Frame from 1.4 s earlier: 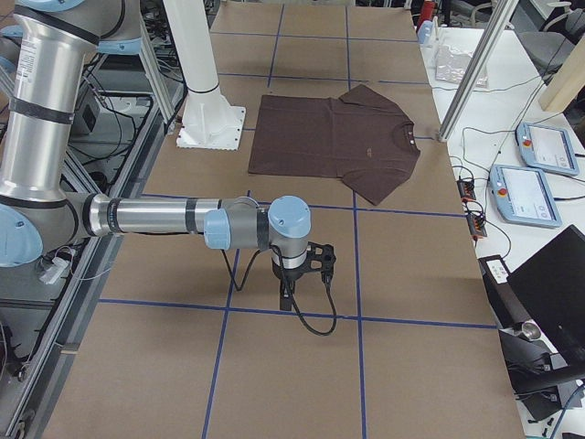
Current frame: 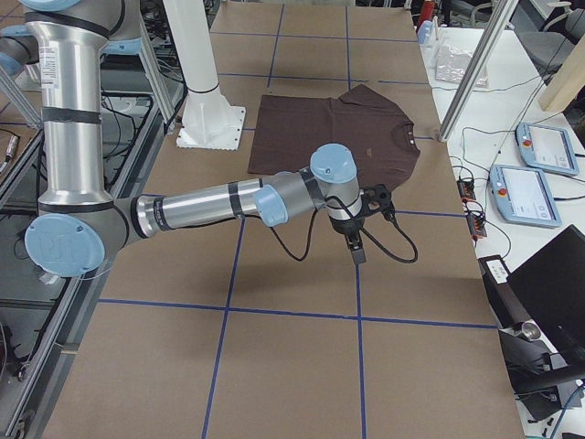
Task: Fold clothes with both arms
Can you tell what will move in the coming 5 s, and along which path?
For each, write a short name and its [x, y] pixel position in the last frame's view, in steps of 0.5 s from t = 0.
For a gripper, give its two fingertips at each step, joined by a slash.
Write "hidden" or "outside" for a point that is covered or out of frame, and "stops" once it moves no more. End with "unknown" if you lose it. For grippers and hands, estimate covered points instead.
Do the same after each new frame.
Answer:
robot's right gripper: [356, 234]/[366, 262] [392, 212]/[400, 240] [399, 170]/[399, 192] [390, 175]/[389, 191] [385, 183]/[384, 197] [381, 190]/[380, 202] [380, 193]/[379, 205] [378, 195]/[377, 207] [378, 197]/[377, 205] [381, 188]/[381, 188] [382, 162]/[382, 162]

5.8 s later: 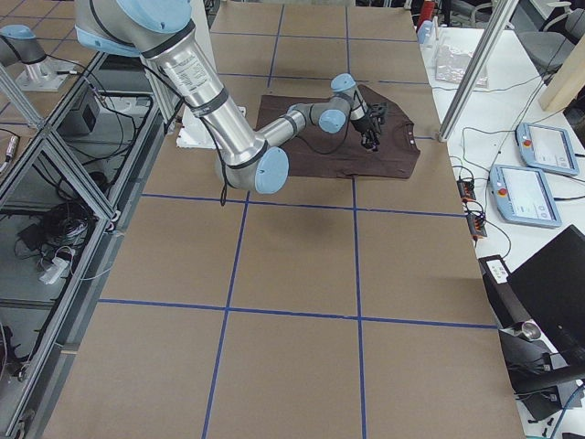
robot's left gripper: outside outside [363, 8]/[353, 13] [369, 42]/[364, 49] [372, 63]/[371, 70] [368, 75]/[367, 81] [363, 82]/[363, 87] [362, 84]/[362, 89] [363, 86]/[363, 87] [362, 94]/[362, 95] [358, 108]/[358, 108]
robot's right gripper: [377, 146]/[376, 152] [388, 131]/[387, 147] [390, 145]/[395, 167] [374, 182]/[380, 208] [369, 189]/[375, 215] stops

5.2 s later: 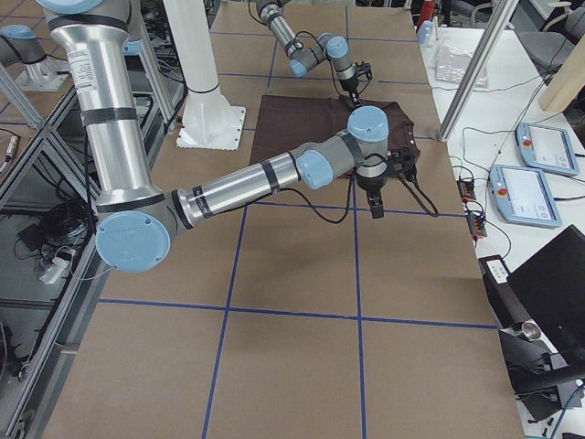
robot's left gripper: [358, 109]/[358, 109] [361, 108]/[361, 109] [359, 100]/[359, 108] [344, 81]/[340, 89] [321, 77]/[318, 83] [291, 82]/[289, 87] [273, 90]/[273, 94] [266, 93]/[266, 97] [264, 95]/[264, 98] stops
robot's right gripper: [370, 190]/[376, 216] [370, 190]/[376, 216] [368, 184]/[373, 210] [347, 157]/[347, 180] [307, 135]/[302, 155] [276, 143]/[270, 161] [269, 147]/[263, 166] stops

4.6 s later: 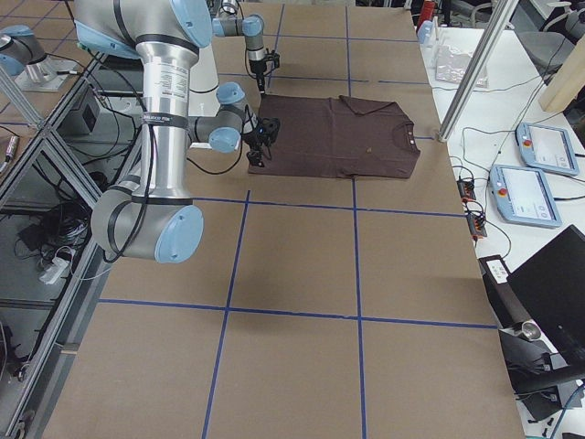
dark brown t-shirt: [332, 138] [332, 138] [332, 138] [332, 138] [332, 138] [332, 138] [332, 138] [331, 137] [325, 137] stops
robot's left gripper: [263, 97]/[263, 98] [263, 97]/[263, 98] [263, 99]/[263, 99] [264, 99]/[264, 99] [266, 99]/[266, 99] [266, 99]/[266, 99] [266, 99]/[266, 99] [266, 96]/[266, 96] [250, 64]/[250, 64] [264, 55]/[264, 55] [307, 62]/[307, 63]
robot's right gripper: [268, 148]/[263, 166] [266, 147]/[259, 164] [260, 153]/[254, 166] [255, 157]/[249, 169] [255, 160]/[250, 171] [255, 164]/[251, 173] [254, 169]/[253, 171] [253, 161]/[253, 162] [234, 130]/[234, 130] [247, 118]/[246, 119] [303, 126]/[303, 127]

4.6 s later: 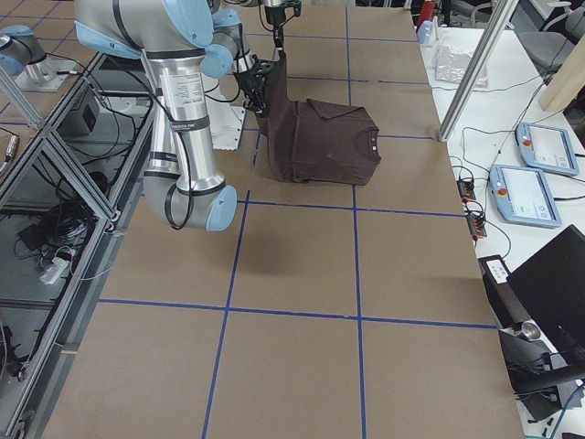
dark brown t-shirt: [317, 137] [325, 138] [333, 140] stops
robot's left gripper: [277, 56]/[277, 56] [316, 66]/[316, 66] [341, 79]/[341, 80] [359, 91]/[359, 92] [364, 99]/[364, 99] [361, 96]/[361, 99] [347, 80]/[344, 89] [319, 92]/[319, 95] [310, 97]/[310, 100] [306, 100]/[306, 103] [304, 102]/[304, 103]
robot's right gripper: [259, 117]/[259, 118] [316, 131]/[316, 131] [350, 154]/[349, 154] [361, 174]/[360, 174] [363, 181]/[363, 181] [365, 179]/[364, 183] [368, 163]/[365, 178] stops

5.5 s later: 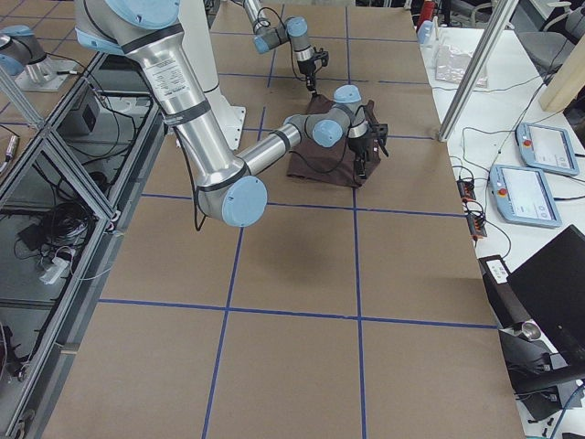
dark brown t-shirt: [335, 143] [346, 135] [356, 127] [364, 121] [362, 122] [362, 122] [362, 122] [362, 122] [362, 122] [359, 124] [357, 125]
robot's left gripper: [313, 98]/[313, 98] [352, 82]/[352, 82] [387, 88]/[387, 88] [391, 82]/[391, 86] [385, 73]/[381, 84] [383, 75]/[379, 86] [382, 75]/[378, 86] stops
robot's right gripper: [367, 162]/[364, 178] [367, 162]/[364, 179] [367, 158]/[364, 174] [365, 151]/[361, 168] [367, 136]/[361, 149] [359, 137]/[355, 144] [352, 143]/[350, 148] [349, 148]/[347, 153] [346, 151]/[346, 153] [345, 151]/[345, 152] [325, 145]/[325, 146]

